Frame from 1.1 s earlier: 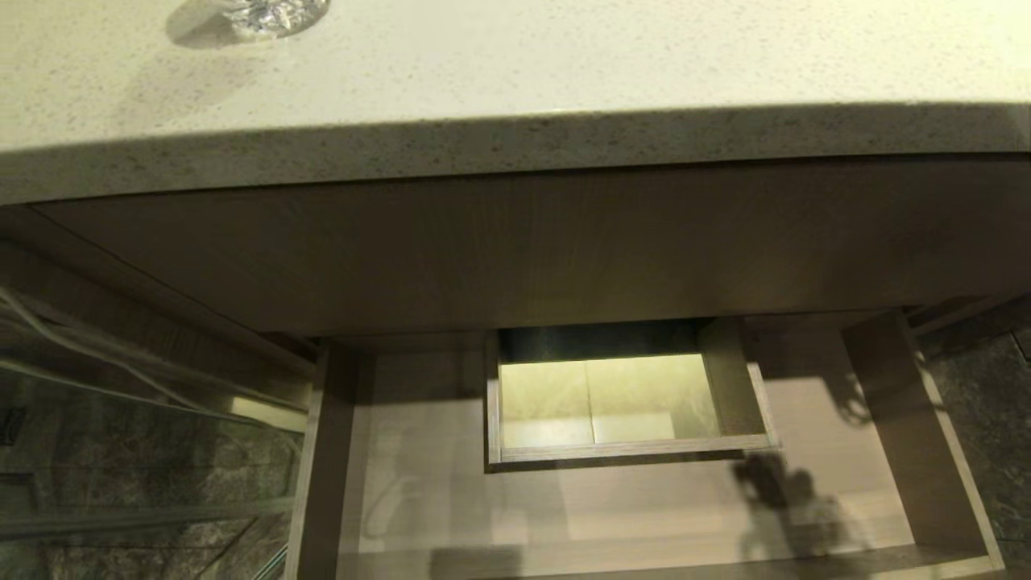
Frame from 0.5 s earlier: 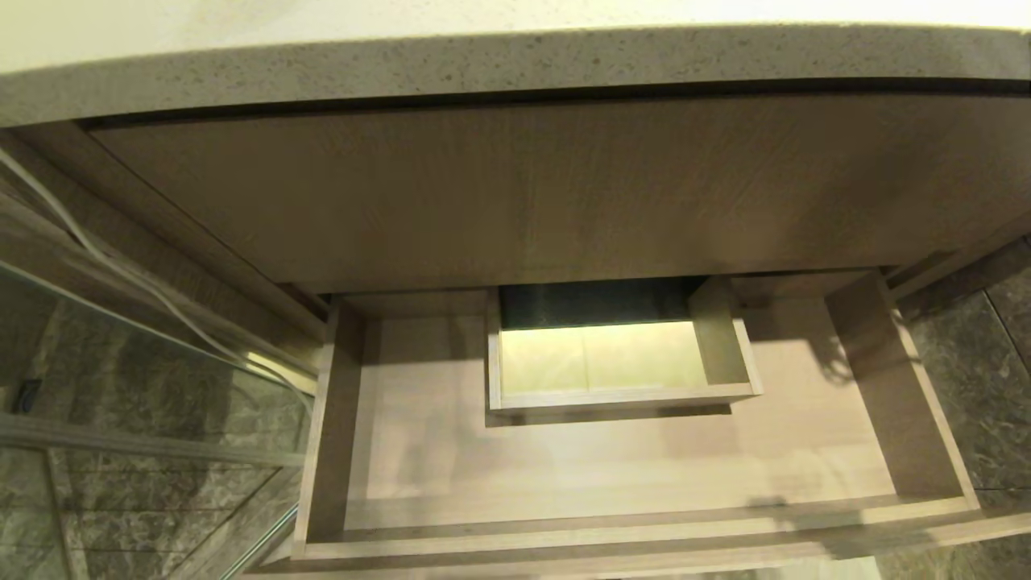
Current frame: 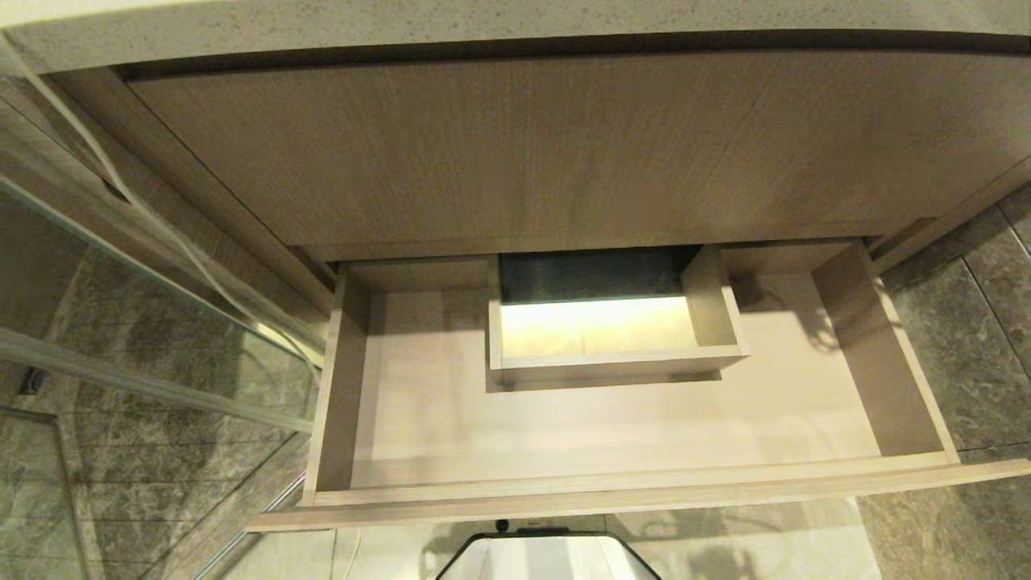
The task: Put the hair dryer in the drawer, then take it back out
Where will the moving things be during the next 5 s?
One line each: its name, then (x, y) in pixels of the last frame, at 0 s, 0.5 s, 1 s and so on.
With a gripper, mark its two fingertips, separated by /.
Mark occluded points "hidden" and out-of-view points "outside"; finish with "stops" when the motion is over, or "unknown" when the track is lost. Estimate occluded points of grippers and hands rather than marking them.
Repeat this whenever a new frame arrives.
light wooden drawer: (619, 388) (617, 378) (621, 388) (628, 398) (630, 401) (630, 401) (630, 401) (630, 400) (630, 396) (621, 348) (617, 303)
robot's right gripper: outside outside outside outside outside outside outside outside (1028, 553)/(1029, 552) (1000, 469)/(1002, 469) (987, 324)/(990, 323)

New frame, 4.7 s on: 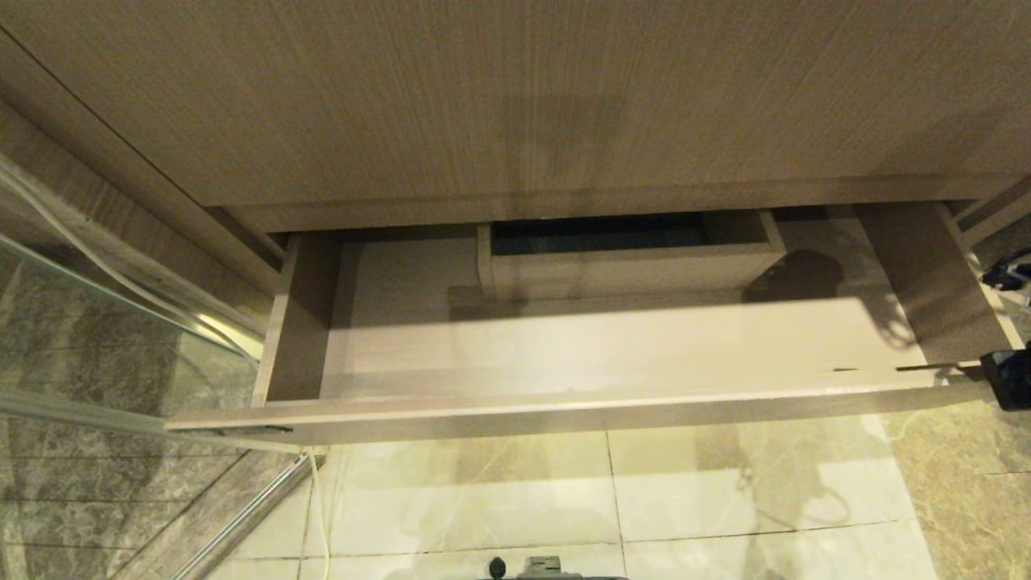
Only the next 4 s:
light wooden drawer: (619, 321) (615, 288) (614, 266) (613, 260) (612, 254) stops
robot's right gripper: (984, 401)/(986, 401) (998, 273)/(1000, 273) (1017, 301)/(1020, 300) outside outside outside outside stops

